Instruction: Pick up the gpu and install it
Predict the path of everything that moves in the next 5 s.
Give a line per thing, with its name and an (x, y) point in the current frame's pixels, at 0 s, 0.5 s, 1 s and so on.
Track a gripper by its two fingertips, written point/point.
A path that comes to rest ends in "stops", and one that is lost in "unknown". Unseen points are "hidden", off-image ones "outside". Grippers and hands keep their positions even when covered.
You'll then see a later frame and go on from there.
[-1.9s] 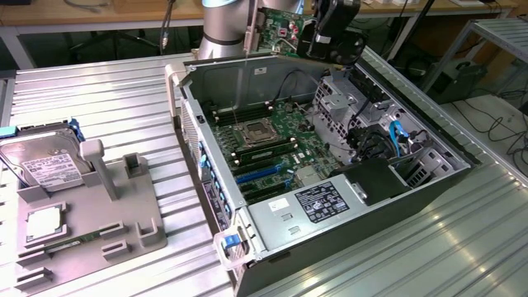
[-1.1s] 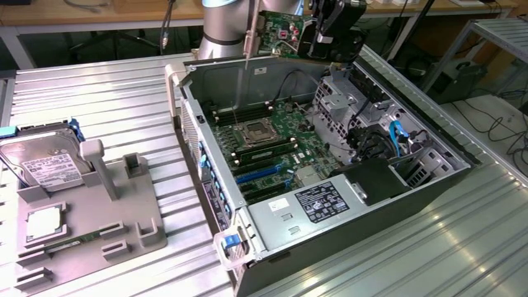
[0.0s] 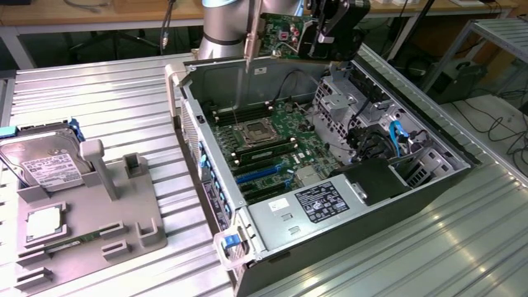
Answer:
green graphics card: (305, 37) (305, 37) (305, 38) (305, 39) (305, 40) (305, 42) (305, 44) (305, 46) stops

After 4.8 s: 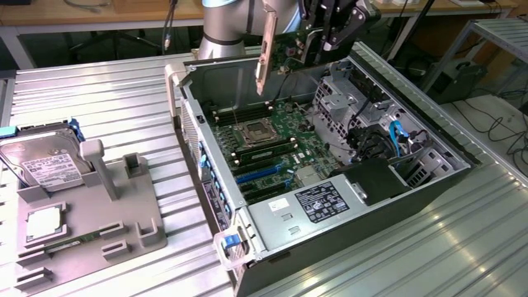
green graphics card: (305, 49) (305, 50) (305, 51) (305, 52) (305, 53) (305, 54) (304, 55) (304, 56) stops
gripper: (312, 56)/(320, 63) (312, 57)/(319, 64) (312, 58)/(319, 65) (311, 59)/(319, 66) (311, 60)/(318, 67) (311, 61)/(318, 68) (310, 62)/(318, 69) (310, 63)/(317, 69) stops

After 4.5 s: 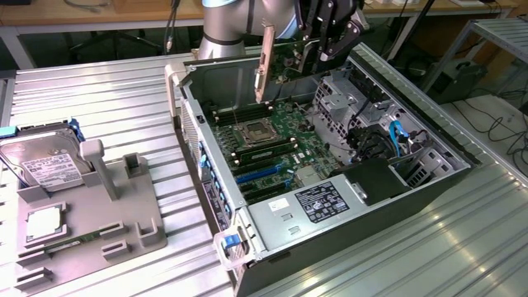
green graphics card: (304, 59) (303, 59) (303, 60) (302, 64) (301, 68) (299, 70) (299, 71) (299, 72) (298, 74) stops
gripper: (309, 65)/(317, 72) (309, 66)/(316, 73) (309, 67)/(316, 74) (308, 71)/(315, 77) (307, 74)/(313, 81) (306, 76)/(313, 83) (306, 77)/(312, 84) (306, 78)/(312, 85) (305, 79)/(312, 86) stops

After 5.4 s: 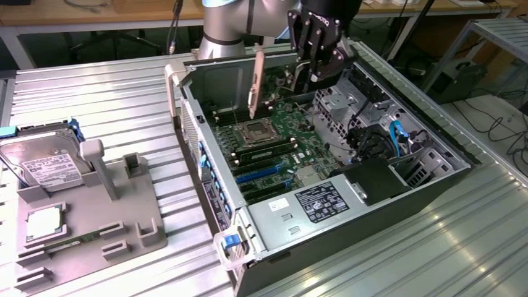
green graphics card: (295, 78) (295, 80) (294, 81) (293, 83) (292, 85) (290, 90) (288, 93) (287, 97) (286, 100) (285, 104) (283, 107)
gripper: (302, 84)/(308, 91) (301, 86)/(307, 93) (300, 87)/(306, 94) (300, 88)/(306, 95) (299, 90)/(305, 97) (298, 95)/(303, 102) (295, 98)/(301, 105) (294, 101)/(299, 108) (294, 104)/(299, 111) (292, 108)/(297, 115) (290, 111)/(295, 118)

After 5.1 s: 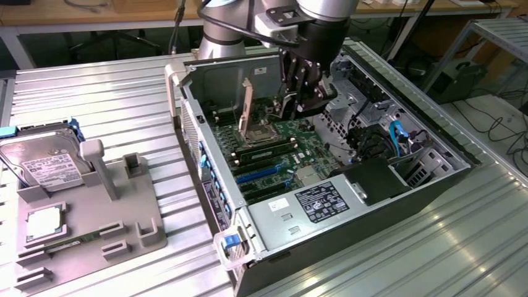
green graphics card: (283, 107) (280, 113) (278, 116) (275, 121) (273, 125) (272, 129) (271, 133) (270, 136) (269, 139) stops
gripper: (290, 112)/(295, 119) (287, 116)/(291, 123) (284, 119)/(289, 126) (282, 123)/(286, 130) (278, 127)/(282, 134) (278, 131)/(282, 138) (278, 134)/(283, 142) (277, 138)/(281, 145) stops

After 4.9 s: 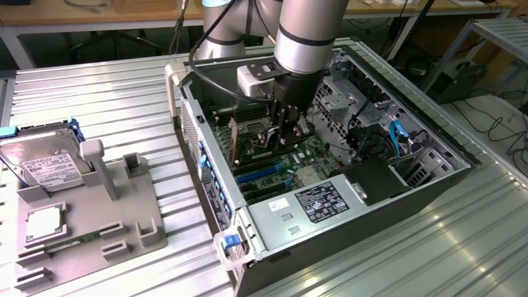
green graphics card: (269, 140) (269, 141) (269, 143) (268, 144) (267, 146) (266, 149) (264, 151) (263, 154) (262, 158) (260, 161) (260, 162)
gripper: (275, 140)/(280, 147) (276, 142)/(281, 149) (276, 142)/(280, 149) (275, 144)/(279, 151) (275, 145)/(279, 152) (272, 147)/(277, 154) (269, 150)/(273, 157) (269, 153)/(273, 160) (267, 156)/(272, 163) stops

